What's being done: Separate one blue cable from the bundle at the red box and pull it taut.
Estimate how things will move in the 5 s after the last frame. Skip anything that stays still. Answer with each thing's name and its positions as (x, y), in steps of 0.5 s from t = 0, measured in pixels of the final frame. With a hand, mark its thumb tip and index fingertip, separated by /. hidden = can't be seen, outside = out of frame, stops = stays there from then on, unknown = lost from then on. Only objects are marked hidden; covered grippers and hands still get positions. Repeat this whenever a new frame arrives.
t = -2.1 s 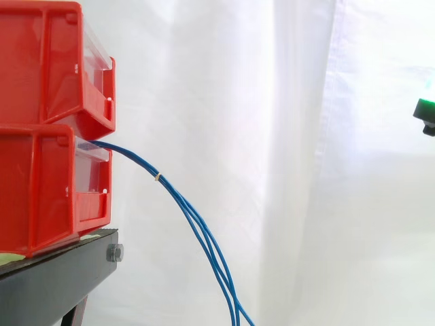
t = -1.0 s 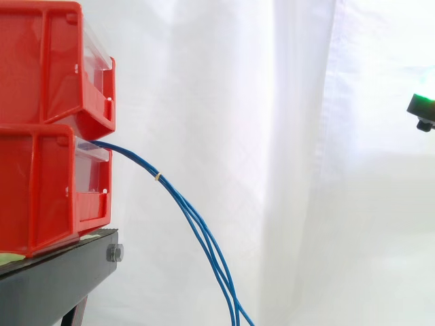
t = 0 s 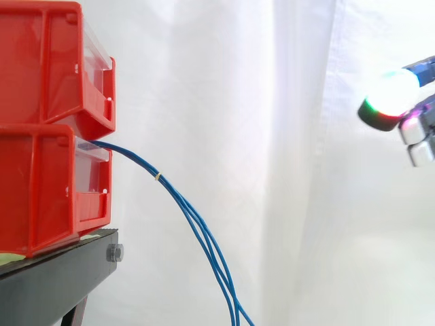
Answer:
five-fingered robot hand: (434, 10)/(384, 101) (381, 58)/(294, 148) (343, 85)/(264, 162) (297, 124)/(215, 198) (236, 165)/(149, 242) (227, 164)/(139, 244) (229, 156)/(142, 235) (224, 163)/(145, 229) (224, 158)/(153, 217) (226, 160)/(153, 216) (204, 173)/(135, 224)

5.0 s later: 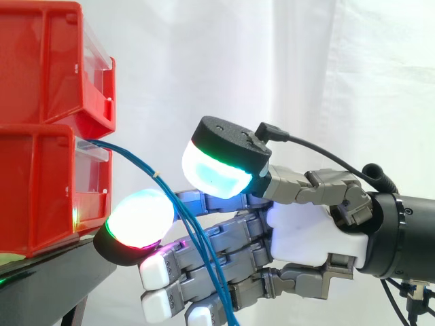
blue cable: (186, 210) (188, 209) (198, 203) (208, 198) (214, 194) (214, 193) (228, 186) (231, 184) (232, 185) (226, 186) (228, 187)
blue cable: (184, 211) (186, 211) (195, 205) (205, 200) (211, 197) (211, 196) (226, 189) (228, 186) (229, 187) (224, 189) (225, 189)
blue cable: (181, 213) (182, 213) (191, 207) (199, 202) (206, 199) (209, 198) (223, 192) (226, 188) (229, 189) (224, 191) (223, 191)
five-fingered robot hand: (204, 173)/(135, 224) (202, 170)/(137, 219) (202, 160)/(142, 209) (202, 149)/(146, 199) (200, 158)/(156, 194) (206, 170)/(167, 192) (221, 177)/(182, 186) (214, 139)/(184, 186) (214, 153)/(189, 187) (208, 138)/(188, 190) (202, 149)/(188, 192)

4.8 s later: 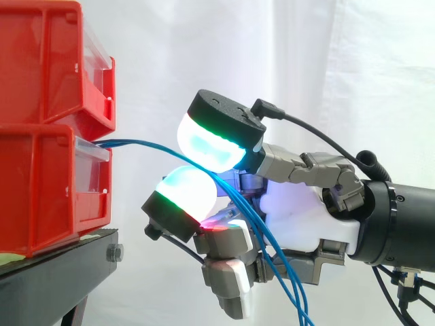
blue cable: (228, 187) (228, 188) (224, 188) (224, 187) (224, 187) (224, 186) (222, 187) (217, 188) (208, 189) (209, 188) (225, 189)
blue cable: (226, 189) (225, 190) (222, 190) (222, 190) (223, 191) (224, 191) (207, 203) (194, 212) (189, 212) (184, 214) (176, 216)
blue cable: (224, 191) (222, 192) (219, 192) (218, 192) (217, 193) (217, 194) (202, 204) (190, 212) (185, 213) (180, 215) (163, 221)
five-fingered robot hand: (200, 145)/(188, 192) (206, 156)/(188, 194) (214, 146)/(188, 194) (210, 148)/(188, 193) (207, 150)/(187, 192) (203, 152)/(186, 192) (216, 173)/(182, 192) (224, 178)/(176, 192) (212, 146)/(168, 188) (203, 153)/(172, 187) (219, 160)/(193, 191)

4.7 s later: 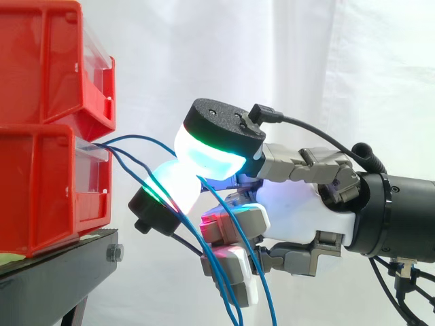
blue cable: (209, 188) (236, 189) (262, 190) (269, 190) (273, 190) (277, 184) (262, 178) (249, 182) (249, 178) (256, 170) (287, 152)
blue cable: (181, 215) (173, 218) (165, 221) (160, 222) (158, 222) (164, 221) stops
blue cable: (177, 215) (154, 225) (130, 235) stops
five-fingered robot hand: (199, 156)/(174, 186) (232, 162)/(206, 194) (264, 169)/(238, 202) (273, 170)/(247, 203) (275, 169)/(249, 201) (265, 158)/(242, 191) (248, 152)/(227, 185) (245, 159)/(224, 189) (241, 153)/(223, 183) (246, 145)/(229, 175) (283, 131)/(268, 162)

